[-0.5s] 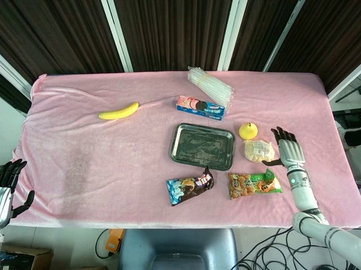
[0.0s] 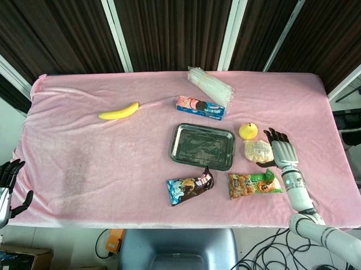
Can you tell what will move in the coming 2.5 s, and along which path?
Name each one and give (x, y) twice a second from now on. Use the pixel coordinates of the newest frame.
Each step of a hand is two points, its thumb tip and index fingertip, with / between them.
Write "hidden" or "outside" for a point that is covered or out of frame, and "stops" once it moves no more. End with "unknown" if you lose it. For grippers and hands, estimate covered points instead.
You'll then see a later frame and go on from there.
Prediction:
plastic-wrapped bread: (259, 151) (257, 152) (259, 154) (244, 147) (208, 148) (205, 158)
yellow pear: (248, 131) (245, 130) (243, 126) (243, 129) stops
left robot hand: (32, 191)/(25, 161) (27, 191)/(19, 161) (24, 191)/(15, 161) (24, 191)/(15, 161) (25, 191)/(16, 161) (29, 191)/(21, 161)
right robot hand: (256, 163)/(264, 130) (244, 163)/(249, 131) (250, 157)/(252, 145) (238, 144)/(240, 128) (223, 148)/(230, 111) (262, 154)/(278, 115)

